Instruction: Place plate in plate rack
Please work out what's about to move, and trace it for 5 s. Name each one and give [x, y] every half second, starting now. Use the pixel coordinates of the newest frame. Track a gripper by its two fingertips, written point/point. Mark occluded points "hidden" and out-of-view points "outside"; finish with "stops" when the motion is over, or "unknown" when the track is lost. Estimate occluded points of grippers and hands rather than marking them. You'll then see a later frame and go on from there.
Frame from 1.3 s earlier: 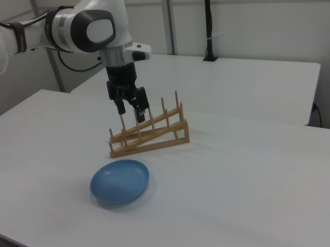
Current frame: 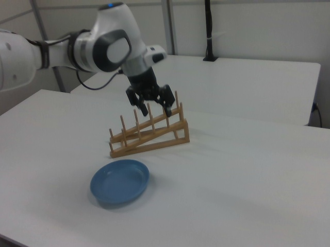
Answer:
blue plate: [120, 182] [120, 182] [119, 181] [118, 179] [124, 156] [134, 124] [141, 96] [125, 95] [115, 98] [117, 111] [119, 121]
black robot gripper: [145, 114]/[169, 116] [140, 150]/[161, 153] [138, 174]/[154, 178] [141, 179]/[148, 180] [146, 152]/[150, 153] [151, 113]/[154, 113] [153, 78]/[156, 77] [130, 77]/[133, 75] [116, 80]/[118, 78] [116, 92]/[118, 89] [115, 102]/[118, 97]

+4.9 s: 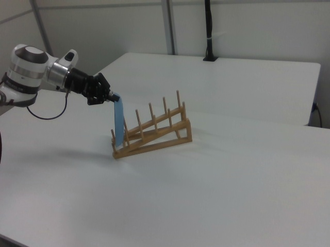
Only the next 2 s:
black robot gripper: [116, 100]/[119, 98] [112, 107]/[117, 96] [105, 108]/[114, 99] [96, 106]/[111, 104] [88, 104]/[108, 110]

